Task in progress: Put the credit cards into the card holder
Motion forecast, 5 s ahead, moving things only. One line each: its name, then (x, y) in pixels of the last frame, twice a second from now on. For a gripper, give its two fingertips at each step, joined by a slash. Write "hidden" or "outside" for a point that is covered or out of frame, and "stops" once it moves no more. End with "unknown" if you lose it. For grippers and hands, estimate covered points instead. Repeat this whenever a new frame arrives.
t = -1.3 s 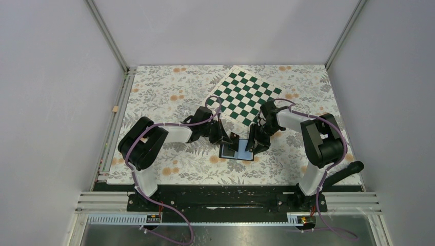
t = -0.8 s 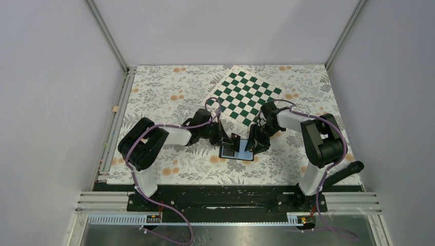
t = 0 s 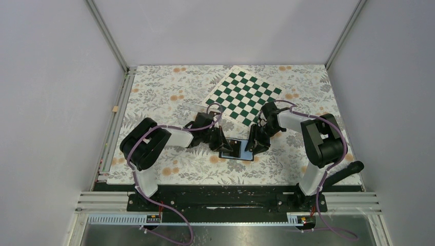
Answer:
black credit card: (232, 147) (232, 148) (231, 148) (230, 149) (230, 148) (230, 147) (230, 147) (234, 149) (238, 150) stops
robot's left gripper: (232, 150)/(233, 150) (234, 150)/(234, 150) (232, 151)/(232, 151) (230, 151)/(231, 151) (234, 149)/(234, 149) (232, 149)/(232, 149) (231, 149)/(231, 149) (235, 152)/(236, 151) (236, 153)/(241, 151) (238, 153)/(246, 152) (237, 153)/(249, 154)

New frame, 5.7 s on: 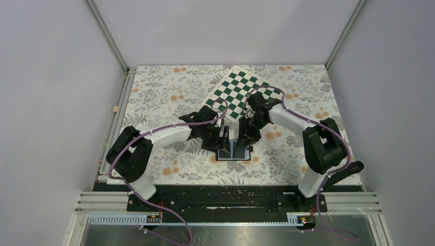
robot's left gripper: (217, 151)/(230, 151) (218, 150)/(225, 148) (219, 150)/(226, 148) (221, 149)/(224, 149) (224, 148)/(226, 148) (225, 147)/(225, 146) (218, 146)/(226, 147) (223, 146)/(227, 147) (228, 145)/(234, 146) (246, 148)/(252, 149) (245, 150)/(253, 151)
robot's right gripper: (238, 145)/(243, 147) (230, 148)/(230, 148) (234, 150)/(234, 150) (233, 152)/(233, 152) (233, 152)/(233, 152) (234, 149)/(234, 149) (238, 144)/(238, 144) (239, 145)/(239, 145) (247, 138)/(247, 138) (251, 136)/(251, 136) (253, 137)/(253, 137)

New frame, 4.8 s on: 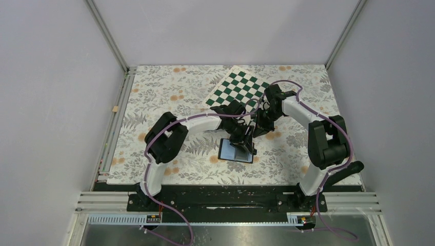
robot's left gripper: (246, 152)/(252, 153) (235, 133)/(242, 132) (207, 119)/(214, 116) (208, 120)/(212, 118) (211, 118)/(213, 117) (213, 119)/(213, 119) (213, 118)/(215, 118) (212, 120)/(219, 121) (212, 120)/(215, 121) stops
robot's right gripper: (253, 136)/(253, 136) (252, 136)/(253, 136) (234, 121)/(238, 122) (224, 117)/(229, 119) (223, 119)/(224, 119) stops

